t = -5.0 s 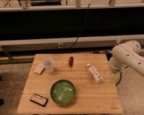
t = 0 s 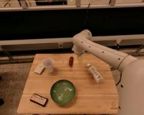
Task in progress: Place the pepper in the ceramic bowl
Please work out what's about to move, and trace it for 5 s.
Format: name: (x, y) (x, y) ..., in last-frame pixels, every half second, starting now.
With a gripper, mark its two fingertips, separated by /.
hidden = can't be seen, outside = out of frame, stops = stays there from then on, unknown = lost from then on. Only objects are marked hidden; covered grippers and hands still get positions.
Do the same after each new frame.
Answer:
robot's right gripper: (80, 63)/(73, 52) (79, 63)/(72, 52) (78, 64)/(70, 53) (77, 65)/(70, 55) (76, 66)/(68, 57) (76, 67)/(68, 59) (75, 68)/(67, 60) (76, 69)/(67, 61) (76, 69)/(67, 62) stops

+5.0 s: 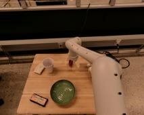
dark red pepper: (71, 62) (71, 62) (72, 62) (72, 62) (73, 62) (73, 62) (73, 62) stops
robot's right gripper: (77, 69)/(68, 63) (78, 69)/(68, 63) (78, 69)/(68, 63) (79, 69)/(69, 63) (79, 70)/(69, 64) (78, 69)/(71, 65) (75, 67)/(74, 67) (76, 68)/(75, 67) (78, 70)/(71, 67) (77, 70)/(69, 67) (80, 70)/(67, 66)

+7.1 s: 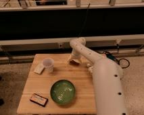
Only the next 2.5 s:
dark red pepper: (74, 62) (74, 62) (73, 62) (72, 63) (69, 70) (65, 79)
robot's right gripper: (81, 65)/(69, 64) (77, 65)/(71, 65) (73, 65)/(73, 65) (72, 68)/(71, 68) (68, 76)/(67, 76) (62, 86)/(61, 86)

